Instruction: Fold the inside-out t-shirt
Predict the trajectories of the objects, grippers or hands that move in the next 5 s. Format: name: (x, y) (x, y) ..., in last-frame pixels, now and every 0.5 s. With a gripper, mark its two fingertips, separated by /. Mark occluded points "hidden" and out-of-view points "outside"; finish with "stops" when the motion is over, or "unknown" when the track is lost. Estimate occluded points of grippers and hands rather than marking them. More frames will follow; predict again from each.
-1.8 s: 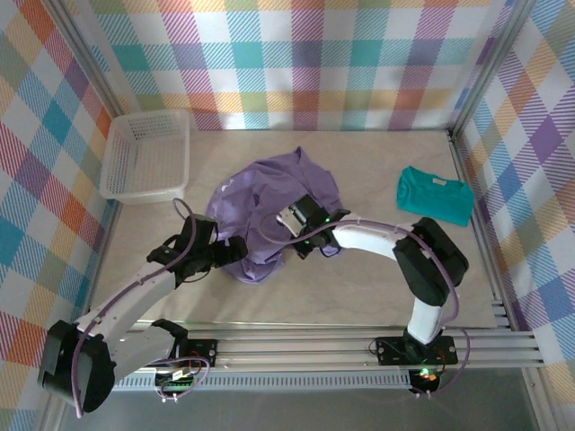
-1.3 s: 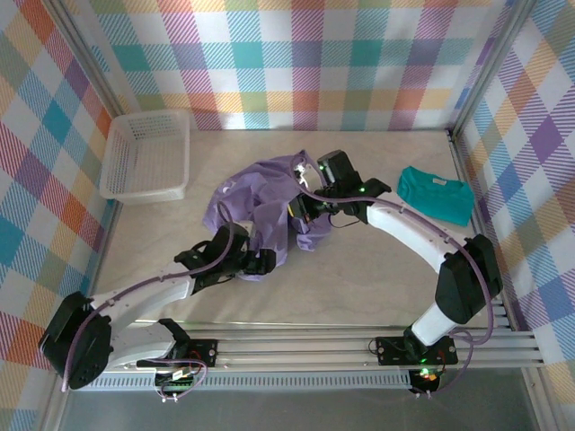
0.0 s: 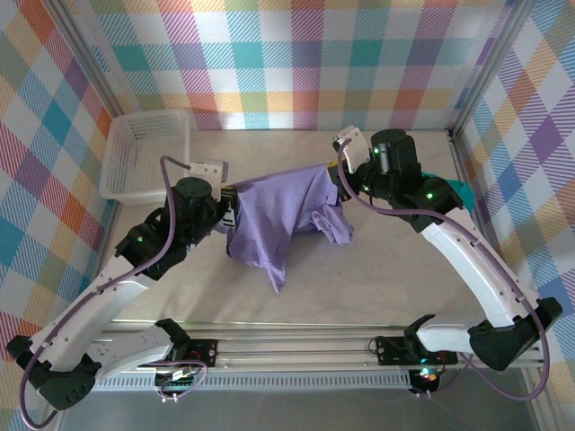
purple t-shirt: (281, 214) (288, 229) (296, 243) (296, 249) (296, 249) (287, 224) (288, 234) (289, 244) stops
robot's left gripper: (231, 188)/(231, 188) (248, 210)/(249, 210) (269, 269)/(282, 276) (234, 249)/(254, 243) (252, 252)/(255, 251) (233, 199)/(233, 199) (236, 246)/(237, 246) (242, 260)/(242, 260) (233, 263)/(234, 263) (231, 243)/(249, 241) (270, 234)/(278, 236)
robot's right gripper: (332, 166)/(332, 166) (336, 177)/(336, 177) (337, 244)/(347, 241) (289, 226)/(306, 219) (296, 224)/(296, 224) (303, 179)/(303, 179) (329, 257)/(337, 252) (290, 248)/(300, 238) (292, 245)/(293, 244) (280, 227)/(280, 227) (285, 218)/(285, 218)

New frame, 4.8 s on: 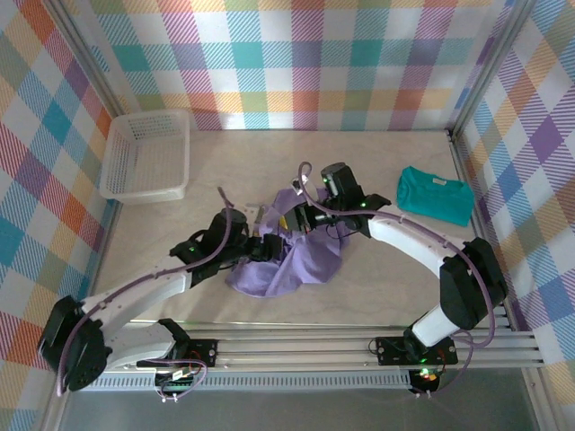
robot's left gripper: (257, 236)/(279, 241) (282, 229)/(282, 229) (278, 235)/(278, 235) (258, 222)/(260, 222) (245, 234)/(257, 236) (266, 236)/(277, 240) (283, 225)/(284, 225) (276, 222)/(276, 223) (275, 223)/(275, 223) stops
robot's right gripper: (282, 221)/(282, 221) (301, 217)/(312, 214) (289, 249)/(304, 236) (290, 236)/(290, 236) (290, 230)/(290, 230) (291, 231)/(291, 231) (293, 232)/(294, 231) (302, 213)/(303, 213) (310, 213)/(319, 208) (289, 239)/(295, 229) (283, 225)/(290, 216)

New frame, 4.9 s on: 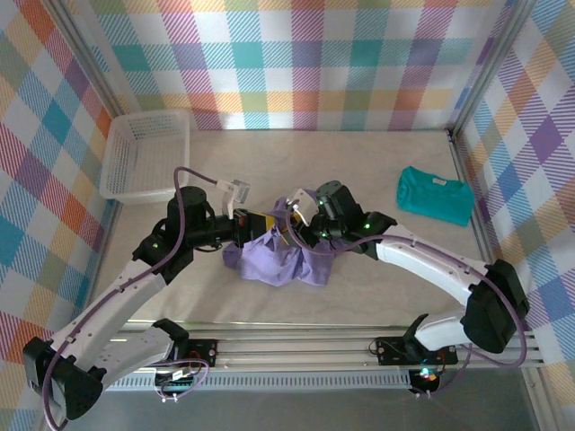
robot's left gripper: (272, 219)/(272, 219) (266, 215)/(266, 215) (254, 207)/(255, 207) (249, 220)/(262, 222) (257, 223)/(269, 226) (268, 221)/(279, 223) (271, 215)/(271, 215) (274, 218)/(274, 218) (269, 215)/(269, 215) (268, 216)/(268, 216) (261, 214)/(263, 215)
robot's right gripper: (284, 231)/(292, 220) (284, 219)/(284, 219) (292, 219)/(292, 219) (291, 218)/(291, 218) (291, 217)/(291, 217) (291, 218)/(291, 218) (305, 208)/(305, 208) (309, 212)/(314, 207) (293, 241)/(299, 229) (296, 225)/(296, 225) (303, 218)/(303, 218)

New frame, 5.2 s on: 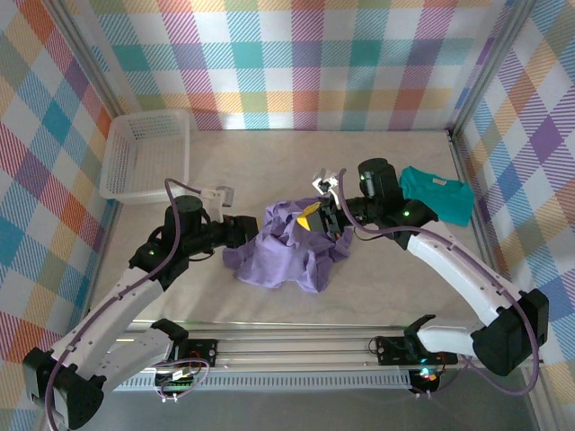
robot's left gripper: (250, 221)/(259, 222) (259, 226)/(272, 229) (275, 221)/(276, 221) (273, 221)/(273, 221) (272, 221)/(272, 221) (265, 220)/(270, 221) (249, 223)/(263, 229) (270, 219)/(277, 224) (253, 205)/(253, 205) (249, 207)/(249, 207) (250, 208)/(250, 208)
robot's right gripper: (299, 219)/(299, 219) (296, 218)/(296, 218) (308, 217)/(310, 214) (303, 232)/(308, 223) (282, 237)/(284, 229) (282, 233)/(282, 233) (277, 212)/(277, 212) (277, 213)/(277, 213) (297, 243)/(304, 233) (283, 252)/(292, 235) (282, 231)/(287, 224)

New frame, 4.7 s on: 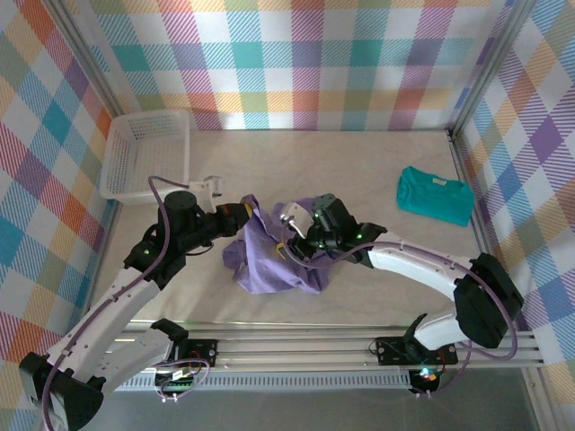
robot's left gripper: (249, 208)/(249, 208) (249, 208)/(249, 208) (244, 220)/(244, 220) (240, 231)/(245, 231) (248, 224)/(261, 223) (265, 220)/(279, 218) (271, 217)/(277, 216) (257, 231)/(268, 229) (249, 253)/(264, 252) (261, 236)/(278, 239) (274, 244)/(275, 244)
robot's right gripper: (279, 246)/(289, 229) (287, 228)/(288, 227) (290, 226)/(290, 226) (301, 237)/(301, 237) (303, 239)/(303, 239) (304, 238)/(304, 238) (306, 236)/(306, 236) (308, 245)/(308, 245) (311, 276)/(311, 276) (310, 273)/(310, 273) (312, 271)/(312, 271)

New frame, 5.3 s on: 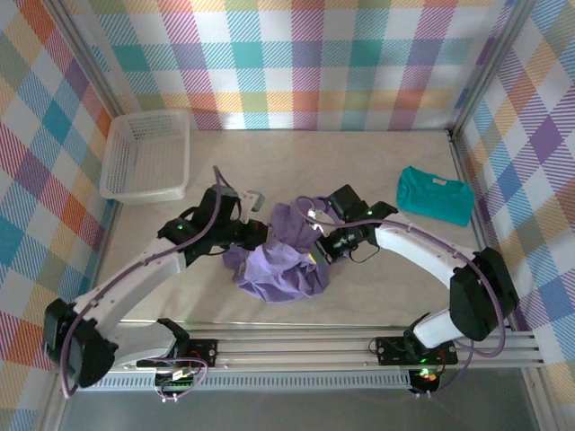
purple t-shirt: (285, 251) (285, 251) (284, 245) (283, 239) (280, 232) (274, 221) (269, 212) (270, 213) (270, 212) (265, 196) (259, 180)
robot's left gripper: (267, 232)/(267, 232) (250, 217)/(250, 217) (218, 198)/(218, 198) (216, 200)/(216, 200) (157, 135)/(157, 135) (140, 135)/(140, 135) (172, 163)/(172, 163) (176, 165)/(177, 165) (177, 166)/(177, 166) (136, 142)/(136, 142) (124, 139)/(124, 139)
robot's right gripper: (312, 258)/(312, 258) (305, 238)/(305, 238) (325, 201)/(337, 200) (330, 201)/(332, 201) (395, 129)/(395, 129) (384, 140)/(384, 140) (345, 194)/(360, 196) (335, 213)/(349, 214) (343, 215)/(344, 215) (380, 145)/(380, 145) (357, 150)/(357, 150)

